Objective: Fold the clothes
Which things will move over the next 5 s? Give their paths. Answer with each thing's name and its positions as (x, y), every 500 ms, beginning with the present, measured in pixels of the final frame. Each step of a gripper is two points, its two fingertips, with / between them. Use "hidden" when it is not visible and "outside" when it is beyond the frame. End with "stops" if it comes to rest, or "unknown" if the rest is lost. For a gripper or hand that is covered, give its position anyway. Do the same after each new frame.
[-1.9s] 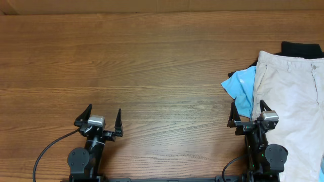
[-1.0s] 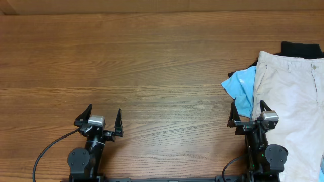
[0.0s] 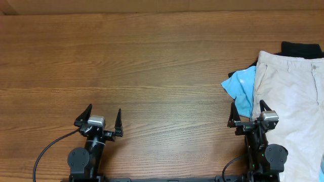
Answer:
beige shorts: (296, 116) (296, 116) (296, 116) (296, 116) (296, 116) (296, 116) (296, 115) (288, 100) (188, 81) (144, 79) (144, 79)
robot's left gripper: (92, 105)/(119, 110) (92, 104)/(120, 109) (82, 95)/(116, 105) (81, 66)/(113, 71) (93, 63)/(121, 67) (97, 69)/(124, 73) (98, 72)/(125, 75) (55, 53)/(92, 52) (11, 49)/(57, 40) (48, 49)/(85, 45) (98, 76)/(108, 74)
robot's right gripper: (233, 104)/(260, 101) (232, 103)/(259, 98) (236, 104)/(264, 94) (227, 79)/(249, 82) (242, 36)/(262, 46) (257, 58)/(268, 64) (264, 61)/(265, 61) (289, 17)/(290, 17) (118, 82)/(133, 66) (176, 33)/(201, 30) (223, 56)/(236, 60)

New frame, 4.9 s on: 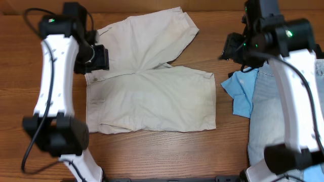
robot's left gripper: (92, 71)/(109, 68) (102, 92)/(110, 90) (99, 114)/(110, 111) (93, 118)/(104, 115) (88, 119)/(100, 116) (82, 110)/(98, 105) (86, 96)/(102, 91) (67, 97)/(94, 86) (75, 119)/(99, 106) (85, 131)/(108, 118) (86, 132)/(108, 120)
robot's right gripper: (223, 53)/(240, 58) (210, 68)/(222, 70) (204, 75)/(215, 77) (199, 76)/(210, 79) (199, 83)/(205, 85) (204, 68)/(204, 68) (225, 63)/(234, 67) (223, 73)/(238, 79) (203, 104)/(219, 107) (210, 120)/(223, 125) (210, 125)/(214, 127)

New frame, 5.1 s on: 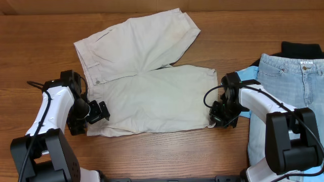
beige shorts: (144, 79) (144, 79) (144, 79) (143, 79) (143, 79) (143, 80) (137, 78) (114, 95) (109, 100) stops
robot's left gripper: (86, 132)/(108, 120) (85, 143)/(106, 129) (85, 141)/(101, 128) (75, 142)/(92, 128) (83, 138)/(96, 125) (95, 136)/(100, 130) (92, 134)/(93, 133) (53, 122)/(54, 121) (51, 123)/(52, 122) stops
robot's right gripper: (211, 125)/(214, 126) (213, 123)/(215, 124) (213, 118)/(215, 119) (215, 119)/(217, 120) (215, 119)/(217, 120) (216, 119)/(218, 119) (226, 99)/(228, 100) (248, 81)/(248, 81) (191, 108)/(199, 109) (158, 126)/(172, 129) (161, 123)/(171, 127)

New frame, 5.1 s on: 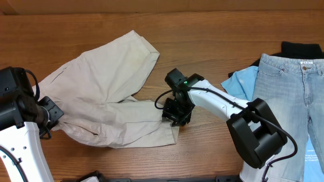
beige shorts: (109, 100) (109, 100) (110, 98) (109, 88) (115, 83) (117, 83) (116, 81) (114, 80) (111, 82) (107, 83) (106, 83)
robot's left gripper: (50, 122)/(51, 122) (50, 122)/(51, 122) (51, 124)/(52, 123) (56, 133)/(56, 132) (60, 126)/(61, 126) (81, 142)/(82, 141) (69, 132)/(70, 130) (58, 127)/(60, 124) (47, 121)/(47, 120) (37, 106)/(40, 100) (30, 103)/(46, 82)
robot's right gripper: (163, 123)/(172, 127) (164, 126)/(172, 129) (174, 127)/(175, 127) (197, 76)/(197, 76) (211, 67)/(211, 67) (189, 41)/(189, 41) (165, 29)/(165, 29) (152, 30)/(152, 30) (145, 29)/(145, 29) (140, 41)/(150, 40) (165, 60)/(180, 62)

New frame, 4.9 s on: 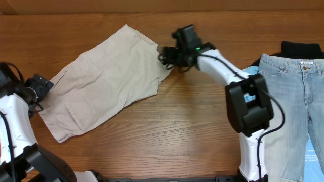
beige shorts: (106, 83) (106, 83) (107, 83) (118, 86) (124, 88) (128, 90) (128, 90) (127, 90) (126, 90) stops
robot's left gripper: (34, 106)/(48, 85) (49, 96)/(67, 79) (70, 122)/(89, 107) (63, 123)/(82, 107) (50, 101)/(71, 86) (47, 102)/(68, 88) (58, 96)/(62, 93) (59, 97)/(63, 94) (55, 98)/(55, 98) stops
robot's right gripper: (158, 58)/(173, 59) (166, 65)/(178, 65) (163, 69)/(174, 68) (183, 87)/(183, 87) (189, 87)/(206, 90) (175, 58)/(187, 56) (167, 58)/(177, 57) (164, 58)/(167, 58) (164, 52)/(164, 52) (163, 48)/(175, 46) (162, 50)/(173, 47)

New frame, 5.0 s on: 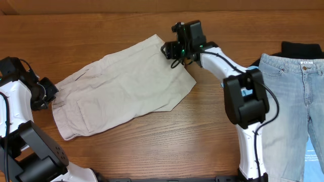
beige shorts: (124, 89) (124, 89) (124, 89) (124, 89) (124, 89) (128, 93) (130, 96) stops
robot's left gripper: (53, 97)/(53, 97) (53, 97)/(53, 97) (54, 97)/(54, 97) (54, 97)/(54, 97) (54, 97)/(54, 97) (56, 95)/(56, 95) (49, 90)/(51, 88) (46, 95)/(58, 87) (49, 98)/(60, 90) stops
robot's right gripper: (162, 50)/(173, 47) (160, 53)/(162, 52) (161, 53)/(166, 52) (183, 71)/(198, 72) (173, 81)/(176, 81) (194, 109)/(198, 109) (190, 79)/(198, 80) (185, 72)/(192, 72) (166, 74)/(173, 73) (171, 73)/(179, 70) (166, 76)/(173, 74)

